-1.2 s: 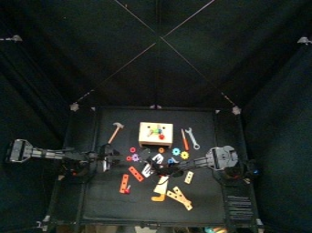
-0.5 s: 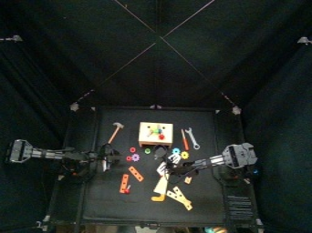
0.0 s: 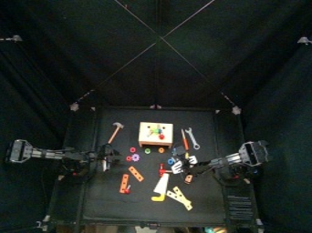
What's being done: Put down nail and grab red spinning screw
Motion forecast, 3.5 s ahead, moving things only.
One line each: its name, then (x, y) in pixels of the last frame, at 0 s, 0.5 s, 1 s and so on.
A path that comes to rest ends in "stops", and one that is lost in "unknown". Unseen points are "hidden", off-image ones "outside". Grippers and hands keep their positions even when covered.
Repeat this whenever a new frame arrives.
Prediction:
robot's right gripper: (178, 164) (181, 168) (180, 167) (176, 160) (171, 162) (171, 172) stops

